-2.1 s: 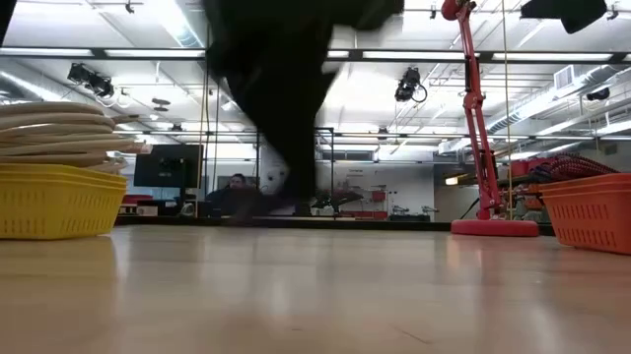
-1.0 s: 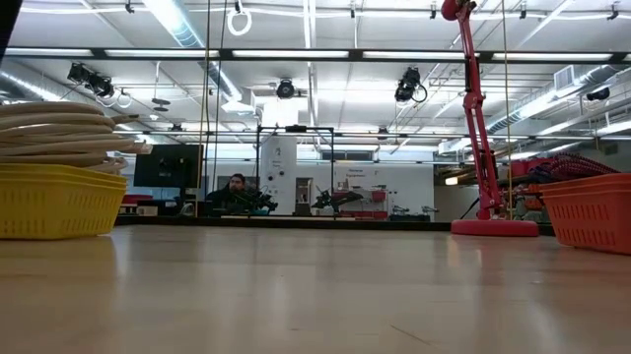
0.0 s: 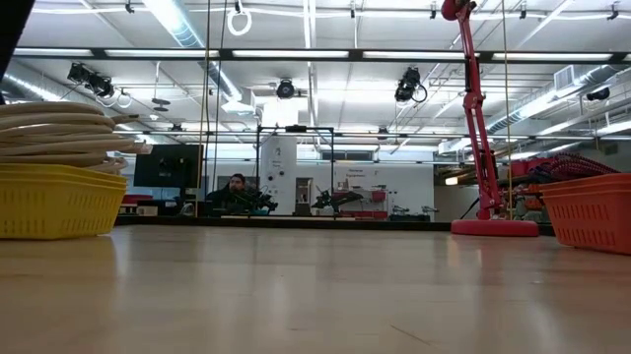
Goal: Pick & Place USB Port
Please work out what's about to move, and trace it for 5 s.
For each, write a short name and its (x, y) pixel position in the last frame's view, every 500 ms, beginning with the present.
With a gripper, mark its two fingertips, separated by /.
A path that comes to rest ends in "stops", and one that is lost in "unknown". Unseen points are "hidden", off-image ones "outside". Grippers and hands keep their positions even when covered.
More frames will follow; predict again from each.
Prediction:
coiled black USB cable: hidden (461, 14) (513, 58) (549, 76) (586, 95) (596, 121) (566, 160) (558, 168) stops
robot's left gripper: outside outside outside (360, 24)/(376, 23) (362, 25)/(377, 24) (363, 27)/(378, 25) (363, 27)/(378, 25) (363, 26)/(378, 25) outside outside (154, 29)/(163, 23)
robot's right gripper: outside outside (514, 54)/(514, 55) (587, 103)/(587, 103) (628, 125)/(627, 125) outside outside (585, 117)/(582, 120) outside outside outside

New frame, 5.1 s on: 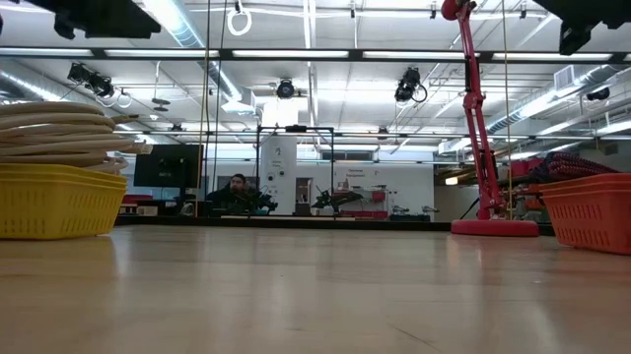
robot's left gripper: (152, 33)/(161, 27) (148, 67)/(157, 60) (141, 114)/(149, 105) (142, 122)/(148, 114) (142, 123)/(148, 115) (142, 119)/(149, 108) (148, 123)/(157, 108) (148, 122)/(158, 106) (143, 118)/(153, 102) (134, 117)/(145, 101) (125, 120)/(137, 105)
robot's right gripper: outside (541, 31)/(533, 40) (540, 55)/(532, 63) (540, 61)/(532, 70) (540, 61)/(532, 69) (540, 57)/(532, 66) (524, 65)/(518, 74) (523, 66)/(518, 74) (519, 69)/(514, 76) (497, 87)/(497, 93) (490, 101)/(492, 105)

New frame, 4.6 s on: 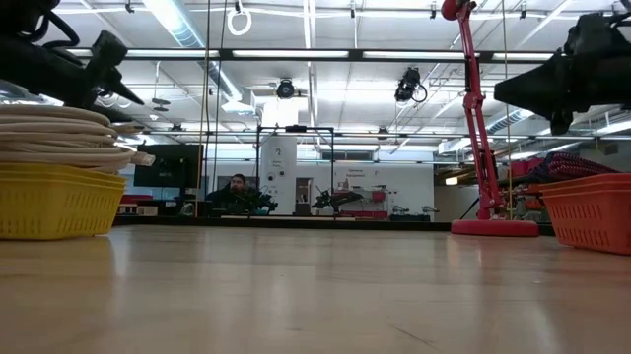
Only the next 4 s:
robot's left gripper: (133, 117)/(144, 102) (125, 120)/(137, 105) (125, 120)/(137, 105) (141, 115)/(153, 104) (167, 68)/(160, 55) (162, 98)/(156, 87) stops
robot's right gripper: (495, 89)/(495, 95) (490, 101)/(492, 106) stops

